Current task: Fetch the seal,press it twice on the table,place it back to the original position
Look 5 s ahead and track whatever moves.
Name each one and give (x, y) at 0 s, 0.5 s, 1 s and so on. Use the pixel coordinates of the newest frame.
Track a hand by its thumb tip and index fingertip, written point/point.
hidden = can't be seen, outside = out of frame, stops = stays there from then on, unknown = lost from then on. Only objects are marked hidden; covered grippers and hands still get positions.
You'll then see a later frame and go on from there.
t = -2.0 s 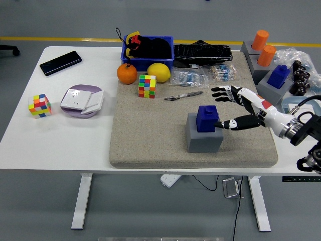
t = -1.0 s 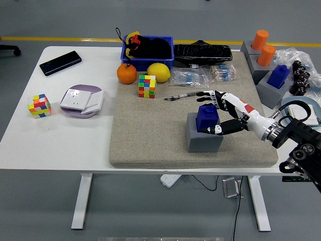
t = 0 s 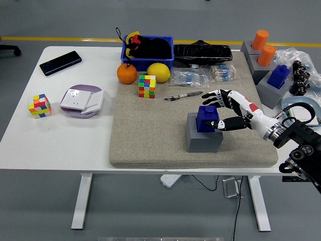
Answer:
blue seal block: (207, 119) (207, 119) (206, 118) (211, 103) (230, 95) (232, 117) (235, 125) (236, 127) (231, 117) (220, 101) (207, 109)
white and black robot hand: (205, 124)/(202, 97) (204, 124)/(203, 104) (204, 121)/(202, 103) (209, 107)/(208, 88) (227, 98)/(229, 79) (229, 118)/(231, 102) (232, 126)/(234, 110) (234, 129)/(236, 112) (228, 120)/(231, 103) (219, 106)/(221, 87) (206, 113)/(206, 95)

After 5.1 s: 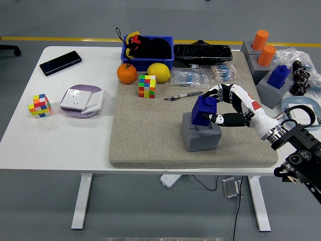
blue seal block: (204, 111) (204, 116) (200, 116) (197, 116) (197, 117) (197, 117) (202, 114) (203, 117) stops
white and black robot hand: (203, 115)/(203, 96) (202, 119)/(202, 101) (198, 118)/(197, 101) (196, 118)/(193, 101) (195, 120)/(191, 103) (195, 120)/(190, 103) (200, 117)/(195, 100) (201, 120)/(196, 104) (200, 121)/(195, 105) (201, 121)/(195, 101) (202, 121)/(194, 93)

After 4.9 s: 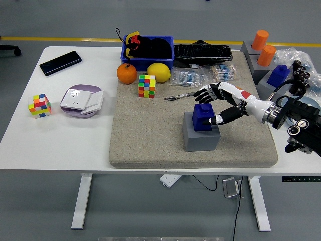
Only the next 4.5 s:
white and black robot hand: (203, 122)/(194, 95) (199, 116)/(192, 86) (212, 90)/(207, 66) (258, 74)/(255, 62) (295, 89)/(290, 70) (306, 88)/(301, 71) (310, 88)/(308, 71) (312, 90)/(311, 72) (311, 91)/(310, 74) (312, 89)/(311, 72)

